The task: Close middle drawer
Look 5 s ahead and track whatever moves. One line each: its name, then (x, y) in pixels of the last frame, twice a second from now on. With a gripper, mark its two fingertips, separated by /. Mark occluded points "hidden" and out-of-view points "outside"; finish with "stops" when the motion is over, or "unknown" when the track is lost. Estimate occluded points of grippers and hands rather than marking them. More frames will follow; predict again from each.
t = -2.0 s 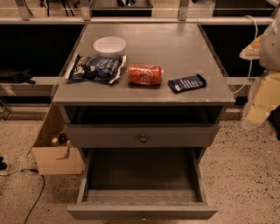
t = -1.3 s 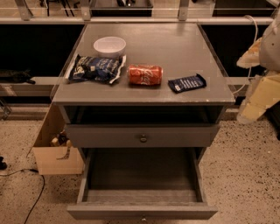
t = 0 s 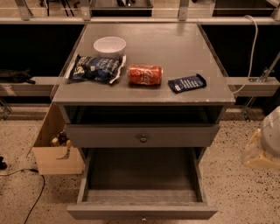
robot gripper: (244, 163)/(243, 155) (242, 181)/(241, 174) (236, 196)/(236, 191) (228, 210)/(227, 206) (220, 222)/(219, 222) (209, 222)/(209, 222) (199, 222)/(198, 222) (191, 222)/(190, 222) (191, 222)/(190, 222) (187, 222)/(186, 222) (183, 222)/(182, 222)

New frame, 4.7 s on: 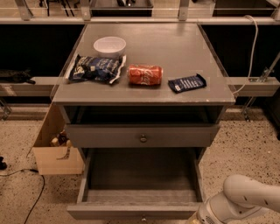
gray wooden drawer: (142, 183) (142, 183) (142, 183) (142, 183) (142, 183) (142, 182) (143, 177) (143, 172) (142, 172) stops
robot gripper: (184, 222)/(182, 222) (183, 222)/(181, 222) (174, 222)/(173, 222) (166, 222)/(165, 222) (165, 222)/(164, 222) (164, 222)/(163, 222) (163, 222)/(162, 222) (160, 222)/(160, 222) (159, 222)/(159, 220) (157, 215)/(157, 210) (157, 206)/(157, 201)

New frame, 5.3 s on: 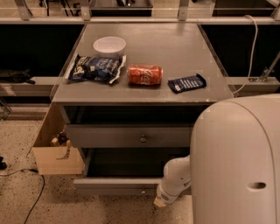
gray wooden drawer: (142, 168) (142, 168) (142, 168) (142, 163) (142, 157) stops
robot gripper: (156, 204)/(157, 200) (154, 209)/(159, 194) (153, 214)/(161, 188) (150, 218)/(165, 174) (148, 215)/(163, 171) (151, 207)/(159, 181) (154, 197)/(155, 193) (155, 194)/(156, 190) (154, 191)/(155, 187) stops

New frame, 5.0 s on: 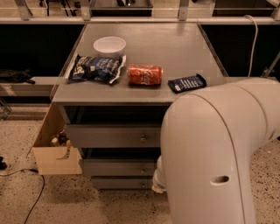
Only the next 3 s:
robot gripper: (154, 190)/(155, 186) (153, 194)/(156, 181) (149, 207)/(160, 167) (149, 207)/(161, 166) (149, 205)/(161, 163) (149, 202)/(162, 160) (150, 199)/(163, 157)

